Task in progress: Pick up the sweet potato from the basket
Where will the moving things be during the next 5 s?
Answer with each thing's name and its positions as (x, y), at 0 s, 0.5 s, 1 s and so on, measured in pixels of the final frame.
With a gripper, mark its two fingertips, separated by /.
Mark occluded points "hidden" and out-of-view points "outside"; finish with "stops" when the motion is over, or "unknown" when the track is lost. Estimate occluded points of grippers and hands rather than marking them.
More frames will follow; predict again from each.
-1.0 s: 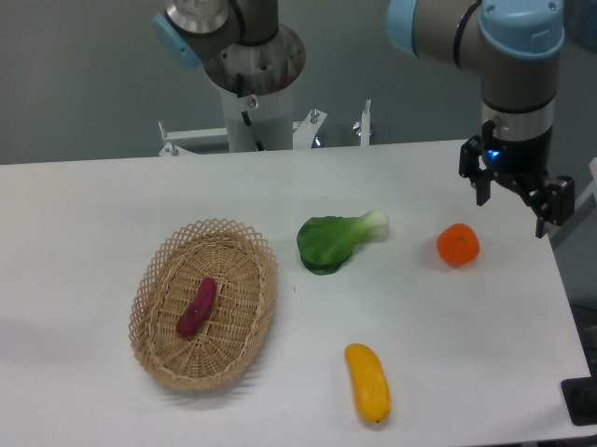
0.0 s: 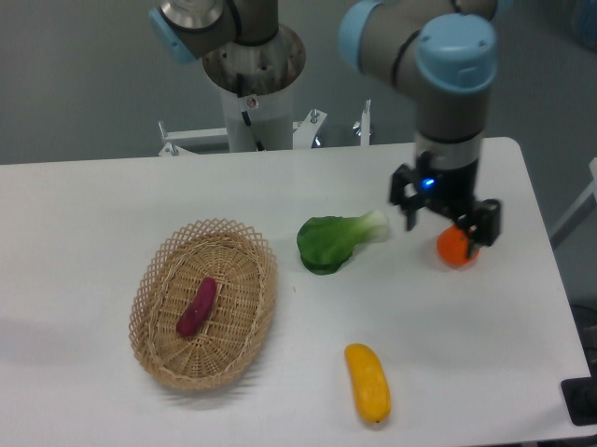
purple sweet potato: (198, 306) (198, 306) (198, 306) (198, 306) (198, 306) (198, 306) (197, 308) (213, 309) (321, 305) (445, 269) (494, 251)
gripper: (475, 249)/(419, 225) (345, 294)/(288, 281) (250, 316)/(203, 296) (205, 323)/(164, 299) (204, 326)/(164, 301) (206, 332)/(171, 310) (197, 328)/(185, 320) (203, 330)/(192, 322) (323, 322)/(309, 316) (466, 277)/(450, 271) (519, 253)/(502, 247)

